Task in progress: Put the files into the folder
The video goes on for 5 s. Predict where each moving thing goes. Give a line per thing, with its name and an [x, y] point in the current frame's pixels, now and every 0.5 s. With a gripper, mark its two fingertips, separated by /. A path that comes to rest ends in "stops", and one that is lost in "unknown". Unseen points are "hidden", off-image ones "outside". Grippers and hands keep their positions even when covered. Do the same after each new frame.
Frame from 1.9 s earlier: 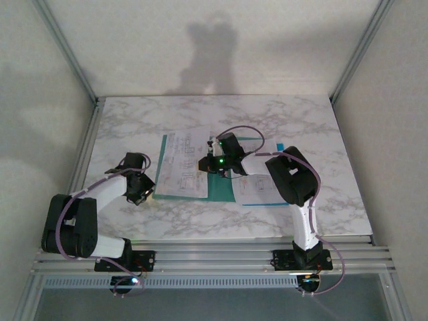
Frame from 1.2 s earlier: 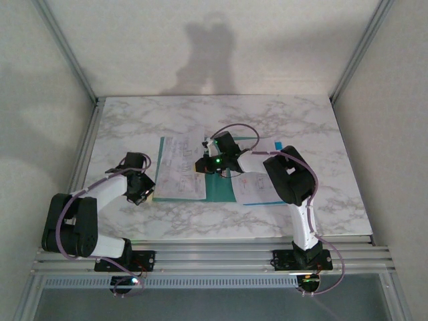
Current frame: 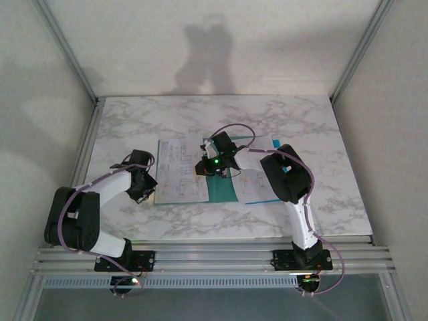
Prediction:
white printed sheet: [182, 171] [185, 171] [189, 171] [192, 172] stops
white printed sheet with red mark: [257, 169] [259, 168] [261, 166] [264, 164] stops
blue sheet: [262, 171] [264, 170] [266, 168] [268, 166] stops
robot's left gripper: [150, 194]/[150, 194] [161, 191]/[161, 191] [173, 192]/[173, 192] [181, 194]/[181, 194] [188, 187]/[188, 187] [194, 195]/[194, 195] stops
robot's right gripper: [195, 174]/[195, 174] [191, 169]/[205, 171] [219, 155]/[233, 162] [232, 163]/[234, 164] [229, 168]/[229, 168] [228, 172]/[228, 172] [230, 173]/[230, 173] [231, 173]/[231, 173] [231, 174]/[231, 174] [232, 173]/[232, 173] [226, 155]/[237, 159]

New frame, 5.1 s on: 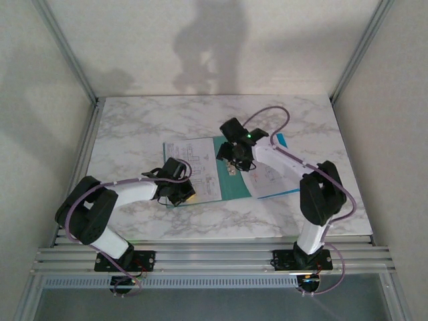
robot's left gripper: [192, 195]/[192, 195] [192, 195]/[192, 195] [191, 194]/[191, 194] [191, 194]/[191, 194] [187, 191]/[187, 191] [192, 179]/[198, 175] [229, 191]/[238, 188] [239, 189]/[245, 187] [244, 189]/[244, 189] [254, 179]/[254, 179] [258, 186]/[258, 186]
robot's right gripper: [223, 158]/[240, 165] [211, 155]/[224, 168] [208, 133]/[219, 146] [209, 134]/[219, 146] [241, 119]/[251, 129] [278, 166]/[286, 175] [274, 166]/[285, 178] [271, 163]/[281, 175] [271, 163]/[281, 176] [277, 162]/[287, 175] [280, 160]/[291, 173]

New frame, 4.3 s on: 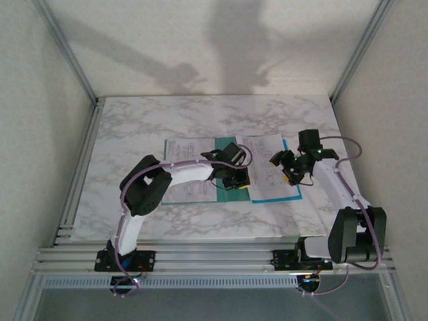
robot's left gripper: [248, 185]/[248, 185] [257, 181]/[257, 181] [254, 192]/[254, 192] [252, 190]/[252, 190] [249, 185]/[249, 185] [250, 186]/[250, 186] [250, 184]/[250, 184] [239, 188]/[249, 185] [246, 194]/[254, 191] stops
robot's right gripper: [273, 164]/[283, 177] [279, 161]/[290, 173] [280, 160]/[291, 173] [280, 161]/[290, 174] [276, 161]/[287, 173] [275, 163]/[286, 175] [275, 163]/[285, 175] [272, 163]/[283, 176] [265, 172]/[276, 184] stops

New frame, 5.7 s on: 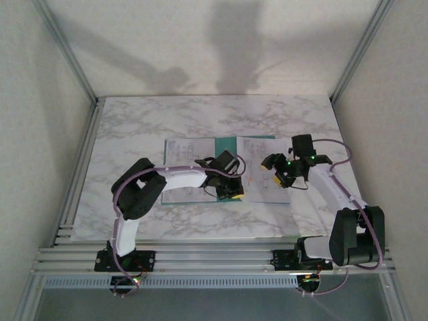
white printed sheet with red mark: [263, 170] [257, 165] stops
robot's left gripper: [241, 195]/[241, 195] [235, 189]/[235, 189] [236, 190]/[236, 190] [234, 192]/[234, 192] [234, 191]/[234, 191] [232, 192]/[236, 188] [220, 181]/[229, 173] [209, 172]/[211, 170] [215, 185]/[219, 182] [216, 186]/[218, 185] [205, 191]/[206, 190]
robot's right gripper: [263, 167]/[273, 179] [261, 162]/[271, 174] [259, 163]/[270, 174] [258, 161]/[269, 173] [251, 158]/[262, 169] [251, 160]/[261, 171] [252, 166]/[260, 176] [239, 160]/[243, 164] [243, 161]/[247, 165] [240, 154]/[244, 157] [229, 145]/[229, 145]

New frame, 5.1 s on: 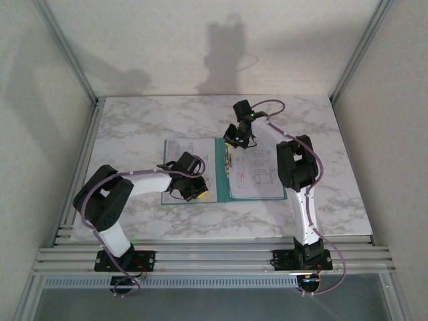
open teal folder: [222, 169] [222, 169] [222, 168] [225, 167] [230, 164] [234, 162] [240, 160] [245, 159] stops
white printed sheet: [190, 170] [190, 170] [190, 170] [194, 170] [200, 171] [206, 172] [214, 174] [221, 175] stops
white printed sheet with red mark: [255, 167] [255, 167] [255, 166] [258, 163] [261, 157] [265, 152] [267, 146] [270, 140] stops
blue sheet: [255, 168] [255, 168] [256, 167] [258, 164] [262, 159] [265, 154] hidden hidden hidden hidden hidden
robot's left gripper: [204, 192]/[205, 191] [204, 192]/[205, 191] [204, 192]/[205, 191] [205, 191]/[205, 191] [206, 191]/[206, 191] [224, 189]/[225, 189] [242, 187]/[242, 187] [247, 186]/[247, 186] stops
robot's right gripper: [228, 144]/[228, 144] [227, 147]/[227, 147] [226, 147]/[226, 147] [227, 150]/[227, 150] [236, 158]/[238, 159] [247, 148]/[252, 154] [253, 147]/[256, 154] [250, 149]/[254, 155] [250, 149]/[252, 152] stops

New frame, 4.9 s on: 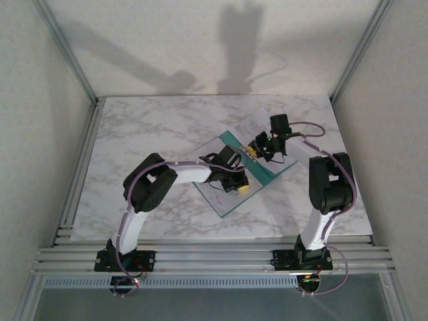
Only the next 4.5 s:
robot's right gripper: [250, 148]/[251, 150] [250, 149]/[251, 150] [250, 149]/[251, 150] [252, 155]/[252, 155] [255, 162]/[255, 162] stops

